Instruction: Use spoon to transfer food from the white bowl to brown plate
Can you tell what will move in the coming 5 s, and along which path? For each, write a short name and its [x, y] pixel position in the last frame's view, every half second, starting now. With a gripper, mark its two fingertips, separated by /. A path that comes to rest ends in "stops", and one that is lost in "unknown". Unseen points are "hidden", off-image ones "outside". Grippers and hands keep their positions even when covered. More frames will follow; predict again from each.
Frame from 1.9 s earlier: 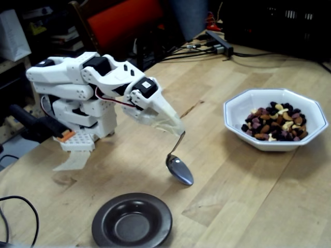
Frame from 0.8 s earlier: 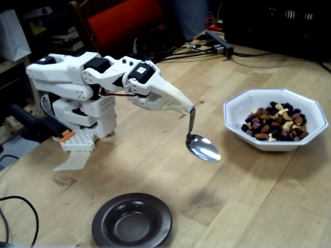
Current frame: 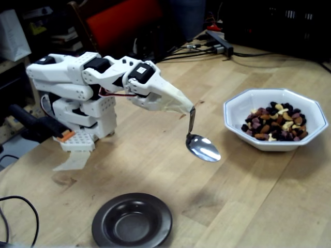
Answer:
metal spoon: [200, 142] [200, 142] [205, 132] [209, 98] [208, 98] [215, 87] [221, 57] [236, 37] [246, 59] [245, 82] [241, 103]
gripper: [185, 105]/[185, 104] [185, 105]/[185, 104] [184, 93]/[185, 92] [176, 58]/[177, 57] [180, 53]/[180, 53] [178, 33]/[178, 32] [180, 0]/outside outside [220, 20]/[220, 19] [223, 39]/[223, 39] [225, 52]/[225, 51]

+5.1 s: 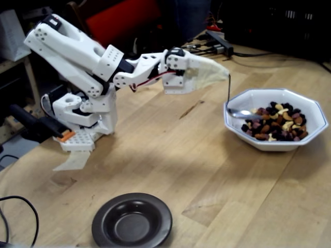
metal spoon: [241, 107] [247, 111] [244, 122] [243, 105] [265, 85] [265, 92] [266, 99] [264, 108] [259, 117] [254, 127] [254, 128]
gripper: [227, 62]/[227, 62] [234, 66]/[234, 66] [236, 79]/[236, 78] [234, 65]/[234, 64] [251, 45]/[251, 45] [254, 52]/[254, 52] [257, 61]/[257, 61] [251, 74]/[250, 74] [250, 80]/[250, 79] [248, 88]/[248, 88] [246, 89]/[246, 89]

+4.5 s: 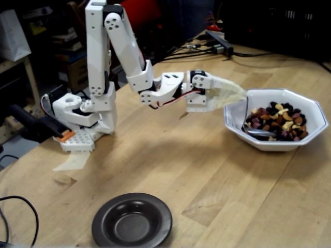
metal spoon: [254, 127] [254, 128] [255, 129] [255, 130] [253, 131] [248, 124] [247, 121] [251, 119] [269, 118] [273, 114] [279, 100]
dark brown almond: [265, 129] [265, 129] [265, 129] [265, 129] [265, 129] [265, 128] [263, 124] [266, 121] [284, 118] [288, 115] [293, 101]
light brown almond: [262, 137] [262, 137] [261, 137] [261, 137] hidden hidden [251, 124] [255, 121] [274, 120] [278, 117] [284, 103]
pink dried fruit piece: hidden hidden hidden hidden hidden hidden [243, 117] [246, 116] [265, 118] [270, 116] [275, 104]
gripper: [248, 88]/[248, 88] [246, 89]/[246, 89] [246, 88]/[246, 88] [245, 89]/[245, 89] [244, 98]/[243, 98] [239, 83]/[239, 83] [238, 82]/[238, 82] [240, 85]/[240, 85] [259, 82]/[259, 82] [260, 82]/[259, 82] [260, 79]/[260, 78]

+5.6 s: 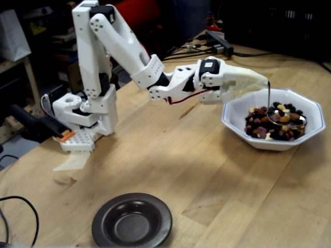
metal spoon: [282, 115] [279, 118] [262, 147] [227, 183] [187, 206] [160, 207] [133, 208] [121, 195] [119, 188] [106, 189] [108, 215]
dark brown almond: [295, 117] [294, 121] [278, 153] [242, 192] [200, 218] [172, 220] [143, 221] [128, 206] [127, 198] [113, 200] [116, 227]
light brown almond: [284, 119] [282, 124] [265, 154] [229, 189] [189, 214] [162, 215] [134, 215] [119, 202] [118, 194] [103, 195] [107, 220]
cashew piece: [288, 115] [286, 118] [271, 148] [237, 184] [198, 210] [171, 211] [144, 213] [129, 200] [127, 192] [113, 195] [116, 220]
pink dried fruit piece: [276, 117] [273, 121] [256, 150] [221, 183] [183, 206] [157, 207] [131, 208] [117, 195] [116, 188] [102, 190] [105, 212]
gripper: [264, 77]/[264, 76] [257, 74]/[257, 73] [241, 97]/[241, 96] [203, 126]/[203, 125] [155, 148]/[156, 147] [122, 177]/[124, 177] [112, 146]/[114, 145] [106, 132]/[108, 131] [106, 132]/[107, 132] [106, 131]/[107, 131] [113, 164]/[114, 164]

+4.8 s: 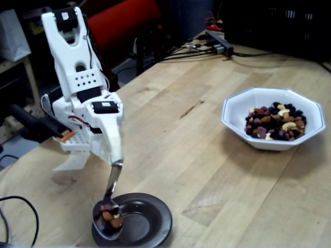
metal spoon: [109, 212] [108, 220] [101, 220] [99, 220] [95, 219] [98, 218] [108, 216] [115, 218] [132, 203] [154, 187] [196, 168]
dark brown almond: [117, 222] [116, 233] [130, 241] [136, 226] [140, 218] stops
light brown almond: [108, 216] [107, 226] [105, 230] [105, 232] [109, 236] [137, 226] stops
cashew piece: [117, 216] [115, 226] [113, 229] [120, 231] [124, 233] stops
pink dried fruit piece: [106, 208] [104, 218] [102, 222] [102, 225] [102, 231] [104, 243] stops
gripper: [111, 156]/[113, 156] [114, 170]/[116, 170] [115, 170]/[116, 170] [115, 171]/[116, 171] [116, 173]/[117, 173] [131, 169]/[132, 169] [140, 165]/[141, 166] [140, 164]/[141, 164] [143, 144]/[144, 144] [143, 116]/[144, 115] [175, 130]/[176, 129]

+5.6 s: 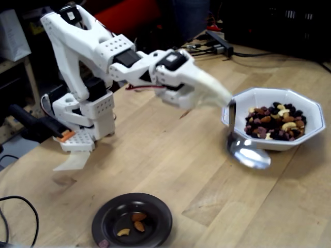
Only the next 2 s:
metal spoon: [246, 146] [223, 132] [205, 120] [196, 120] [194, 115]
gripper: [227, 91]/[228, 90] [208, 86]/[209, 85] [182, 60]/[182, 59] [177, 77]/[178, 77] [172, 66]/[173, 66]

